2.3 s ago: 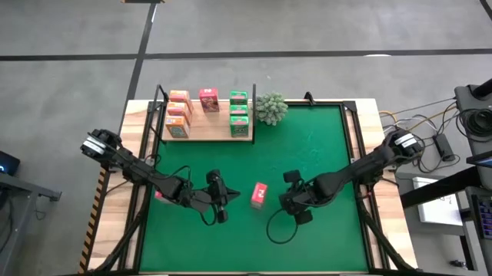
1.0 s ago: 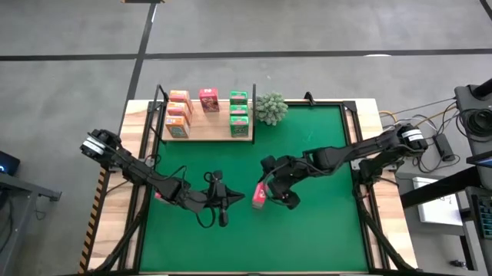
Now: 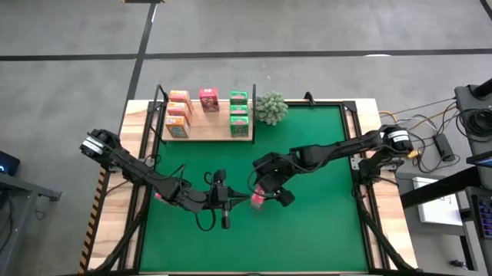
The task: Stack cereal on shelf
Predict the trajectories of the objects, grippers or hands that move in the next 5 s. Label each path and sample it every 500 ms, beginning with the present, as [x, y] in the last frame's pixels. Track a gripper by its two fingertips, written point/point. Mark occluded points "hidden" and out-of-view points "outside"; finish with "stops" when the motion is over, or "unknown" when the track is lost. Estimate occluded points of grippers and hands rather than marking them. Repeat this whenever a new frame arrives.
red cereal box: [259, 196] [258, 197] [257, 196] [231, 169] [223, 150] [214, 132] [208, 118] [210, 124] stops
robot's left gripper: [250, 196]/[250, 196] [248, 197]/[248, 197] [233, 190]/[233, 190] [216, 174]/[216, 174] [198, 155]/[198, 156] [190, 149]/[190, 149] [186, 146]/[186, 146] [186, 146]/[186, 146] [186, 146]/[186, 146] [186, 144]/[186, 144] [200, 154]/[200, 154]
robot's right gripper: [263, 200]/[254, 187] [263, 200]/[256, 189] [259, 198]/[255, 190] [236, 172]/[235, 164] [216, 148]/[216, 140] [209, 123]/[209, 116] [209, 120]/[209, 113] [209, 125]/[209, 118] [210, 129]/[210, 116] [219, 136]/[218, 123] [229, 183]/[224, 171]

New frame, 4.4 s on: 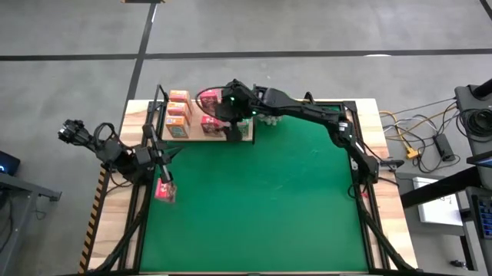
red cereal box: [211, 126] [211, 126] [211, 126] [211, 126] [211, 126] [211, 126] [211, 126] [211, 125] [210, 121] [210, 117] [210, 115]
robot's left gripper: [185, 145]/[186, 145] [197, 152]/[197, 152] [207, 156]/[208, 157] [208, 138]/[210, 146] [207, 118]/[208, 131] [211, 114]/[211, 126] [211, 115]/[212, 126] [210, 115]/[211, 123] [208, 100]/[209, 108] [206, 102]/[207, 110] [209, 105]/[209, 112]
robot's right gripper: [216, 129]/[215, 115] [227, 176]/[223, 164] [236, 183]/[232, 170] [246, 168]/[243, 155] [253, 155]/[251, 141] [255, 150]/[253, 136] stops

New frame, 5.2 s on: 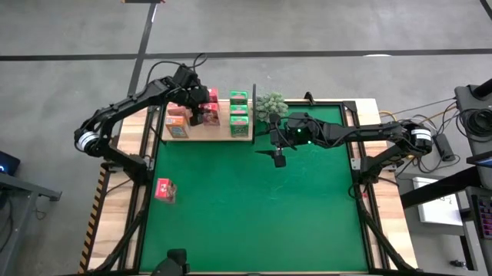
red cereal box: [165, 191] [165, 191] [165, 191] [165, 191] [165, 191] hidden hidden hidden hidden hidden [209, 124]
robot's left gripper: [209, 104]/[210, 111] [209, 104]/[209, 111] [206, 101]/[207, 112] [205, 121]/[209, 130] [184, 178]/[194, 185] [158, 185]/[172, 191] [155, 185]/[168, 190] [158, 187]/[168, 191] [173, 184]/[180, 189] [200, 141]/[202, 150] [208, 120]/[207, 129]

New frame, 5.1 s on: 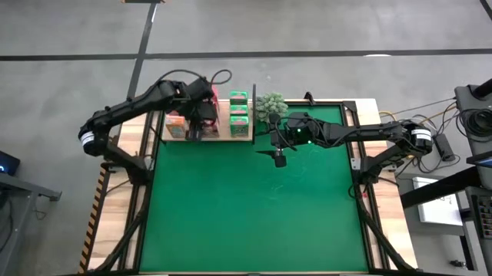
robot's left gripper: [207, 118]/[206, 127] [209, 117]/[207, 125] [210, 118]/[208, 125] [210, 116]/[208, 124] [209, 115]/[207, 123] [209, 113]/[207, 123] [206, 120]/[205, 128] [198, 127]/[198, 127] [199, 125]/[199, 125] [210, 127]/[210, 127] [203, 122]/[203, 122]

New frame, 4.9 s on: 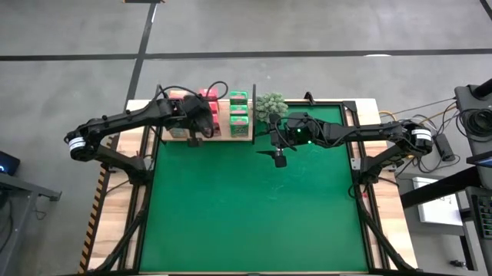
robot's left gripper: [204, 124]/[204, 124] [203, 122]/[203, 122] [206, 124]/[206, 124] [218, 151]/[218, 151] [205, 158]/[205, 158] [197, 159]/[197, 159] stops
robot's right gripper: [255, 151]/[254, 137] [255, 151]/[254, 137] [256, 151]/[254, 137] [256, 152]/[254, 138] [260, 157]/[259, 144] [274, 157]/[273, 143] [298, 156]/[298, 141] [309, 152]/[311, 138] [313, 153]/[315, 139] [317, 159]/[317, 144] [317, 158]/[317, 142]

